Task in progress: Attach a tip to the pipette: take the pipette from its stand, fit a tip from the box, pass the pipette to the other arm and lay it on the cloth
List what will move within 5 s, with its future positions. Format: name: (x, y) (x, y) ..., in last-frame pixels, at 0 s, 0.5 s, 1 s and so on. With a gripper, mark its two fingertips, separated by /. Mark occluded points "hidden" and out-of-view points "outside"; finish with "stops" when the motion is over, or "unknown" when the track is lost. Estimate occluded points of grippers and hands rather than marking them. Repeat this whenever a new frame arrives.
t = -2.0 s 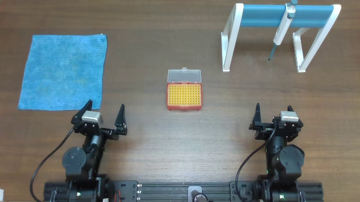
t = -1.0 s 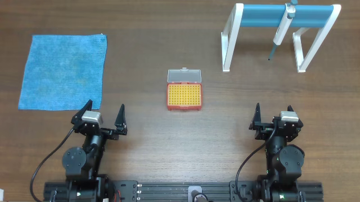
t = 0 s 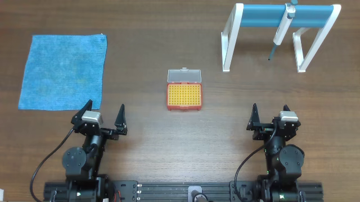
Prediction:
white and blue pipette: (283, 28) (283, 28) (283, 28) (283, 28) (283, 28) (283, 28) (283, 27) (249, 46) (214, 64) (180, 82) (183, 76)
robot's right gripper: (256, 104)/(283, 106) (266, 87)/(294, 92) (262, 45)/(290, 49) (266, 33)/(293, 37) (265, 33)/(291, 33) (278, 33)/(281, 33) (280, 27)/(284, 27) (273, 37)/(276, 37) (223, 49)/(227, 47) (173, 82)/(175, 79) (175, 80)/(177, 78)

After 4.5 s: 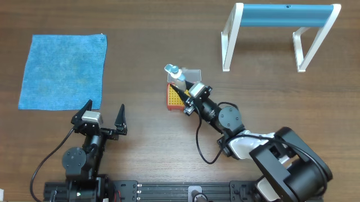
white and blue pipette: (180, 82) (183, 76) (184, 71) (183, 70) (183, 70) (182, 70) (182, 70) (182, 70) (182, 71) (183, 69) (186, 60)
robot's right gripper: (173, 82)/(175, 79) (175, 80)/(177, 78) (178, 72)/(180, 71) (177, 74)/(179, 72) (176, 73)/(179, 72) (176, 74)/(178, 73) (175, 74)/(178, 73) (176, 75)/(178, 74) (176, 76)/(179, 74) (176, 74)/(179, 72) (178, 64)/(181, 62)

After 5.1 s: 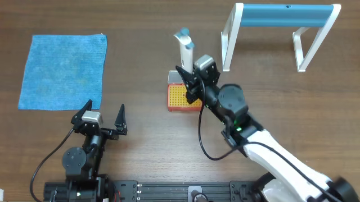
white and blue pipette: (187, 58) (183, 56) (182, 55) (176, 63) (170, 70) (168, 72) (167, 75) (168, 70) (147, 66) (120, 79) (100, 50)
yellow pipette tip: hidden hidden (181, 103) (172, 118) (171, 126) (170, 128) (171, 131) (176, 125) (166, 114) (143, 124) (118, 95)
robot's left gripper: (92, 98)/(122, 103) (92, 98)/(122, 103) (95, 97)/(123, 103) (110, 97)/(108, 100) (120, 68)/(120, 76) (154, 46)/(153, 59) (175, 54)/(174, 66) (174, 51)/(174, 52) (148, 46)/(149, 45) (116, 64)/(119, 61) (97, 36)/(101, 34)
robot's right gripper: (179, 64)/(182, 62) (174, 65)/(176, 63) (171, 67)/(174, 65) (163, 79)/(165, 78) (159, 87)/(160, 86) (157, 89)/(158, 88) (156, 93)/(157, 91) (151, 100)/(159, 90) (195, 74)/(201, 64) (253, 63)/(265, 72) (315, 87)/(339, 105)

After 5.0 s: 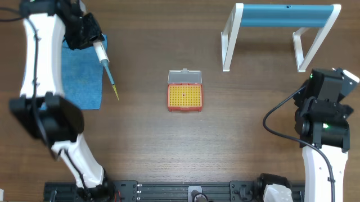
white and blue pipette: (99, 48) (88, 52) (61, 59) (59, 61) (64, 61) (64, 61) (63, 62) (64, 64) stops
yellow pipette tip: (116, 93) (97, 97) hidden hidden hidden hidden hidden hidden hidden hidden hidden
robot's left gripper: (98, 37)/(102, 35) (85, 45)/(89, 44) (36, 53)/(41, 52) (66, 45)/(71, 45) (66, 48)/(70, 48) (66, 47)/(71, 47) (64, 47)/(68, 47) (65, 48)/(70, 48) (46, 37)/(68, 36) outside/(22, 1) (22, 89)/(60, 83)
robot's right gripper: (317, 89)/(342, 107) (314, 91)/(338, 110) (297, 87)/(322, 104) (281, 82)/(305, 96) (279, 81)/(303, 95) (278, 79)/(303, 94) (278, 79)/(302, 94) (278, 77)/(302, 92) (277, 76)/(301, 90) (296, 62)/(323, 78) (313, 119)/(345, 134)

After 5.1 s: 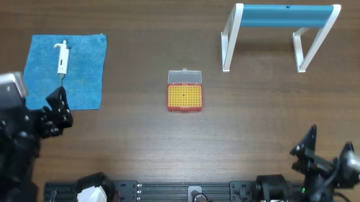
robot's left gripper: (24, 92)/(60, 84) (69, 121)/(89, 106) (80, 109)/(103, 103) (83, 99)/(107, 97) (85, 101)/(110, 100) stops
robot's right gripper: (317, 127)/(348, 143) (308, 141)/(339, 156) (301, 151)/(332, 165) (301, 151)/(332, 165) (301, 151)/(332, 165) (301, 151)/(332, 165) (312, 124)/(350, 140) (261, 97)/(290, 100) (254, 102)/(282, 104) stops

